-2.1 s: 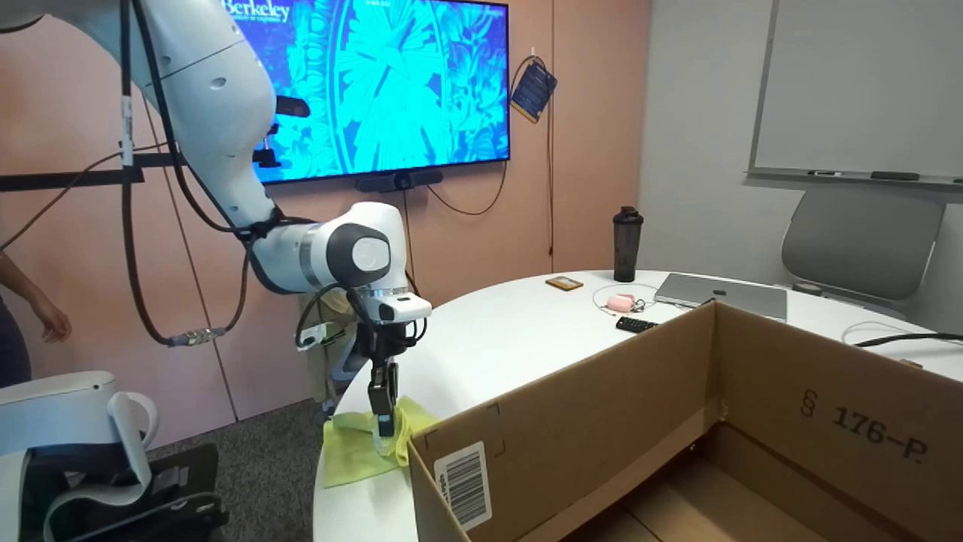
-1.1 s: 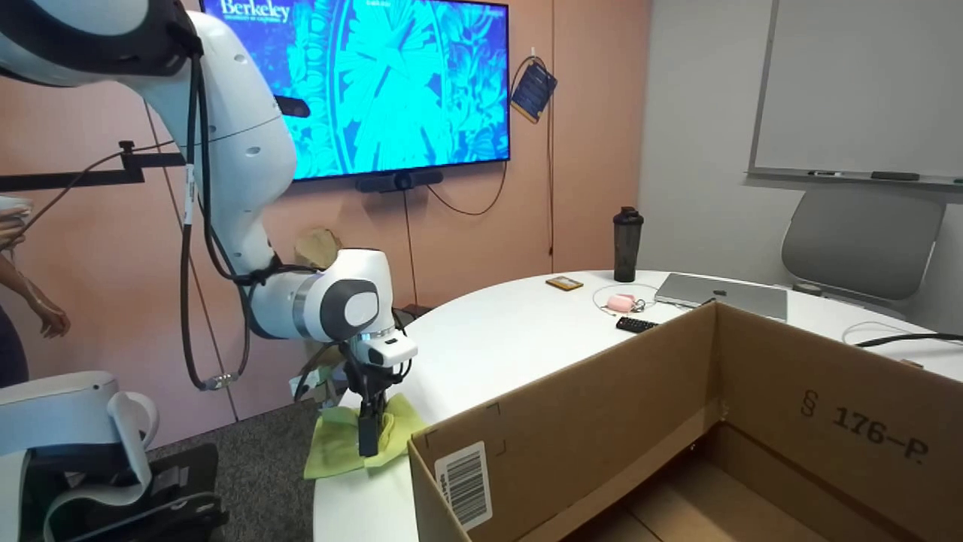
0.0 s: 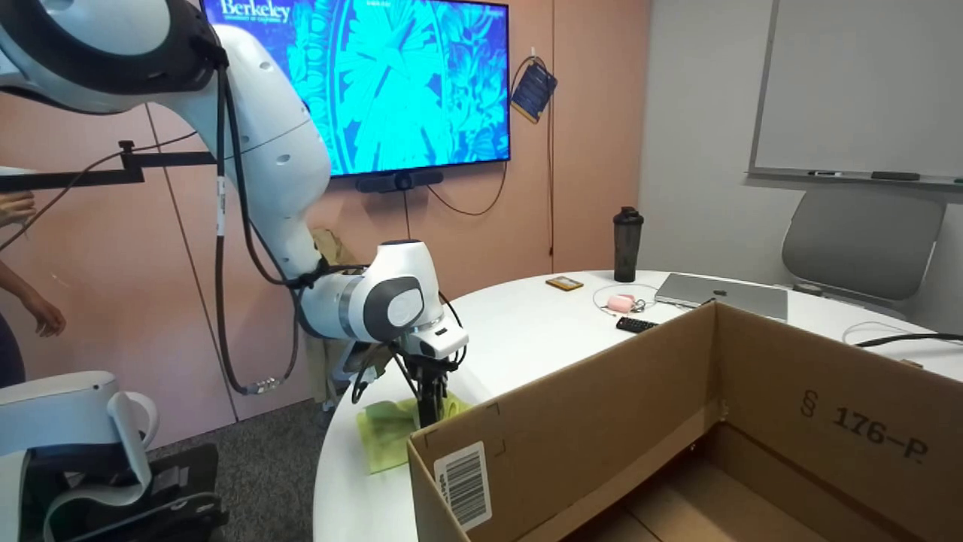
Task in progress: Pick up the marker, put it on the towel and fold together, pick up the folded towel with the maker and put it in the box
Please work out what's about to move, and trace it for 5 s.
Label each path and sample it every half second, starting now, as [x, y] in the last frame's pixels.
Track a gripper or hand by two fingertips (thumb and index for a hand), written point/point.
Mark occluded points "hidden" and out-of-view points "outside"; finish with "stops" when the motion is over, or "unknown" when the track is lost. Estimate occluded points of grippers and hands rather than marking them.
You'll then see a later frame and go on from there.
yellow-green towel: [414, 431] [416, 430] [432, 428] [431, 426] [431, 424] [430, 423] [430, 423] [430, 423] [432, 423] [435, 422] [440, 418]
human hand on the left: [23, 184]/[35, 196] [48, 184]/[65, 196] [23, 142]/[39, 148] [13, 147]/[25, 154] [4, 153]/[12, 160] [3, 161]/[11, 169] [8, 171]/[18, 180] [13, 180]/[26, 191] [10, 171]/[22, 180] [3, 151]/[11, 158] [0, 132]/[8, 138]
gripper: [440, 442]/[444, 411] [444, 437]/[446, 407] [468, 425]/[469, 396] [428, 409]/[425, 384] [395, 399]/[377, 378] [386, 422]/[353, 406] [401, 427]/[358, 423] [411, 434]/[367, 432] [411, 436]/[390, 435] [408, 435]/[402, 435] [415, 419]/[409, 418]

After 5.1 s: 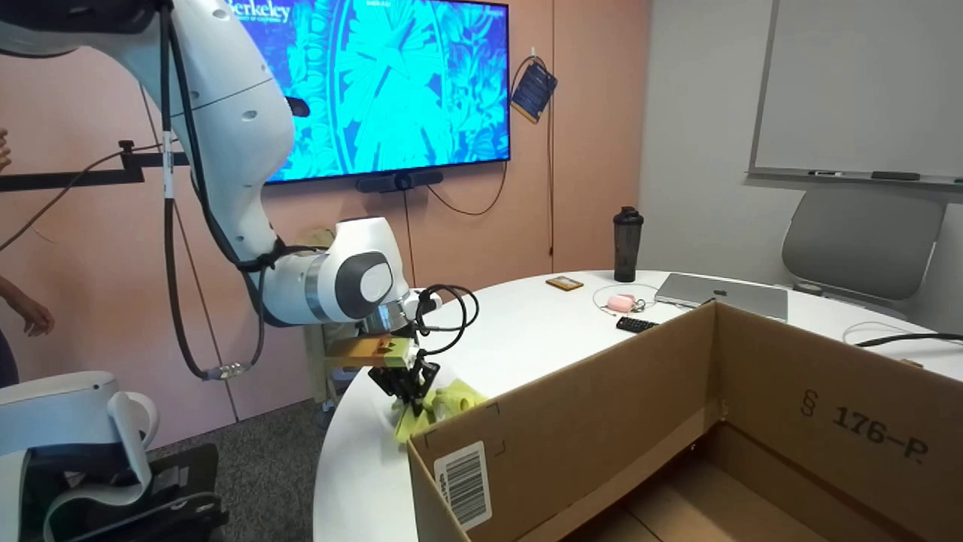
yellow-green towel: [441, 417] [454, 412] [489, 408] [501, 415] [510, 418] [515, 416] [520, 414] [524, 405] [528, 390] [533, 375] [569, 333]
human hand on the left: [0, 126]/[8, 132] [27, 131]/[43, 135] [65, 184]/[84, 191] [62, 182]/[82, 191] [61, 183]/[83, 192] [62, 189]/[88, 196] [63, 194]/[92, 199] [63, 197]/[95, 200] outside outside outside
gripper: [419, 411]/[413, 411] [447, 387]/[442, 386] [486, 393]/[481, 391] [498, 428]/[493, 426] [514, 427]/[503, 423] [526, 416]/[496, 403] [534, 428]/[501, 412] [542, 453]/[508, 432] [541, 451]/[524, 439] [532, 423]/[529, 421] [557, 356]/[555, 354]

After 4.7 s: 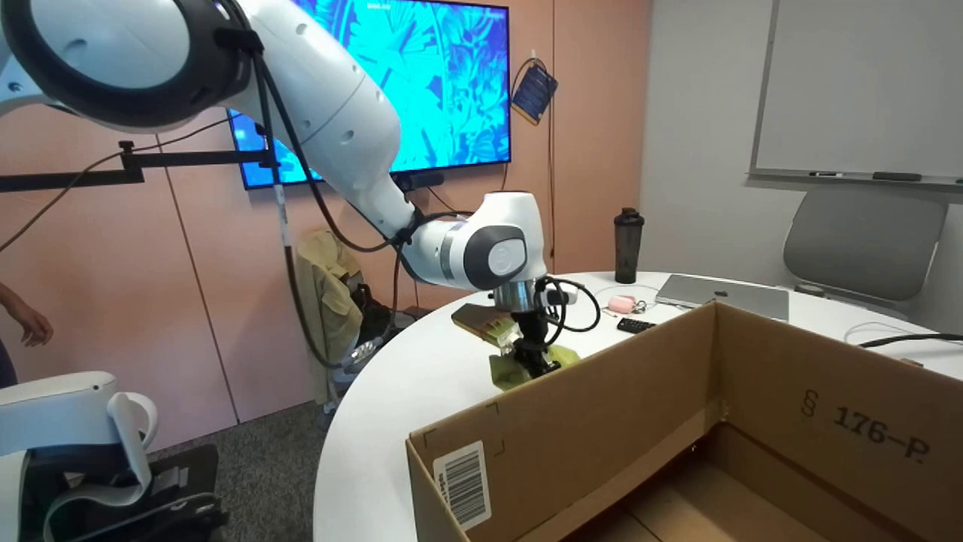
yellow-green towel: [534, 370] [587, 314] [652, 284] [744, 330] [810, 390] [757, 475] [686, 537] stops
gripper: [536, 403]/[534, 402] [575, 334]/[572, 333] [644, 325]/[642, 322] [729, 391]/[728, 386] [777, 447]/[778, 440] [750, 477]/[764, 429] [707, 459]/[731, 394] [565, 372]/[577, 333] [428, 294]/[439, 272] [328, 244]/[331, 230] [314, 230]/[306, 216]

